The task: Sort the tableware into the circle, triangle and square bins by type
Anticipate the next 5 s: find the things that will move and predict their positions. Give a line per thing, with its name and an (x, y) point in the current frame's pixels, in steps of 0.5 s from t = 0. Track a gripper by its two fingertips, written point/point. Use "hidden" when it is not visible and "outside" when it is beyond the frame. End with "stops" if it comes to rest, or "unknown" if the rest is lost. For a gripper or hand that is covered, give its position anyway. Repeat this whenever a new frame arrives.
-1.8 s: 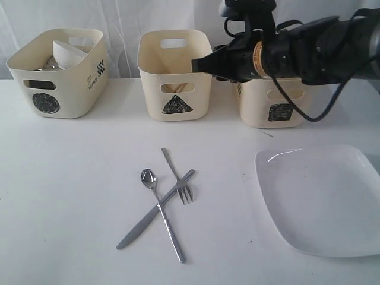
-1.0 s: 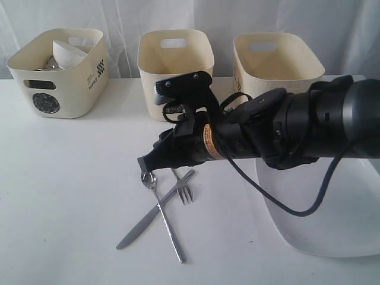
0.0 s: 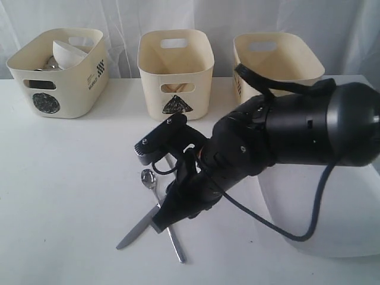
long metal spoon: (162, 212) (162, 212) (162, 212) (162, 213) (160, 211) (160, 210) (159, 210) (158, 210) (156, 210) (155, 208) (162, 182)
robot's right gripper: (176, 208)/(189, 195) (158, 222)/(175, 208) (160, 233)/(177, 218) (165, 233)/(168, 230) (182, 202)/(183, 202) (163, 201)/(181, 192) (154, 222)/(167, 214) (147, 221)/(161, 212) (150, 225)/(165, 213) (153, 228)/(168, 216) (156, 198)/(160, 196)

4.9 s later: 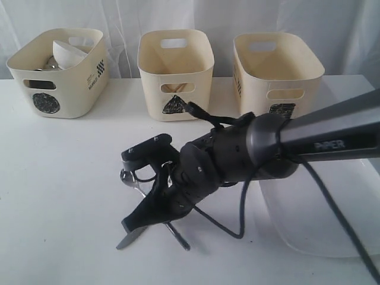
long metal spoon: (153, 207) (197, 84) (206, 27) (191, 51) (184, 84) (179, 88) (179, 88) hidden hidden hidden (179, 88)
metal fork: hidden (178, 178) (178, 178) (178, 178) (178, 178) (178, 178) (178, 178) (179, 167) (179, 149) (180, 131) (203, 38)
robot's right gripper: (156, 214)/(159, 212) (198, 77)/(202, 79) (200, 32)/(203, 33) (185, 37)/(193, 39) (188, 39)/(203, 39) (179, 127)/(196, 117) (174, 174)/(191, 160) (167, 170)/(184, 157) (165, 184)/(180, 173) (168, 156)/(170, 155) (197, 25)/(199, 26)

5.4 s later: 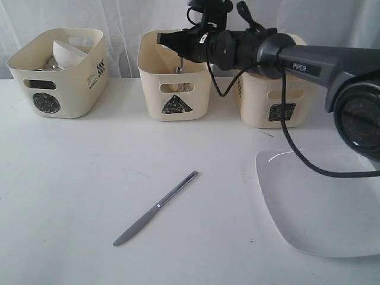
robot's right gripper: (177, 43)/(186, 45) (190, 63)/(206, 59) (194, 168)/(200, 149) (166, 173)/(187, 175) (170, 182)/(189, 190) (162, 184)/(180, 192) (167, 196)/(169, 197) (192, 165)/(192, 165) (170, 165)/(172, 163) (155, 196)/(166, 173) (158, 186)/(179, 171)

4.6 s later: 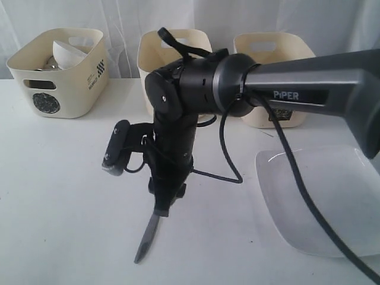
metal table knife: (155, 216) (155, 216) (156, 215) (160, 215) (169, 214) (195, 209) (195, 132) (195, 47) (190, 38) (188, 48) hidden
robot's right gripper: (167, 202)/(172, 178) (159, 182)/(184, 175) (159, 178)/(183, 182) (153, 189)/(175, 193) (168, 198)/(174, 198) (188, 189)/(194, 188) (192, 127)/(198, 128) (195, 21)/(201, 23) (189, 11)/(193, 13) (187, 36)/(192, 38) (187, 41)/(200, 43)

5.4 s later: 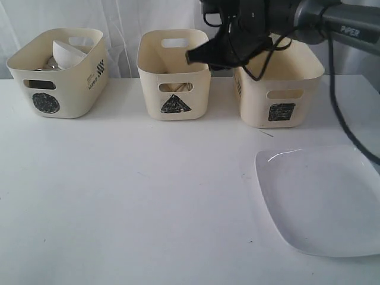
white square plate: (324, 201) (324, 201) (324, 201) (325, 201) (326, 202) (331, 191) (327, 152) (320, 99) (313, 44) (284, 32) (267, 34)
robot's right gripper: (211, 69)/(225, 67) (249, 167)/(267, 148) (306, 269)/(320, 233) (291, 269)/(303, 233) (295, 261)/(301, 248) (298, 214)/(302, 210) (315, 141)/(318, 138) (333, 67)/(337, 64) (279, 1)/outside (256, 4)/(259, 2) (237, 22)/(239, 20)

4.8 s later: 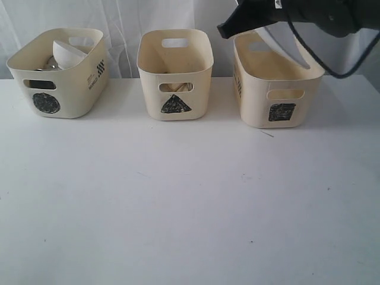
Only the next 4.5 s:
white square plate: (268, 27) (266, 44) (263, 61) (262, 68) stops
robot's right gripper: (243, 4)/(245, 2) (231, 34)/(245, 24) (254, 16)/(267, 9) (318, 65)/(318, 65) (350, 133)/(351, 133) (372, 170)/(372, 170) outside outside stops

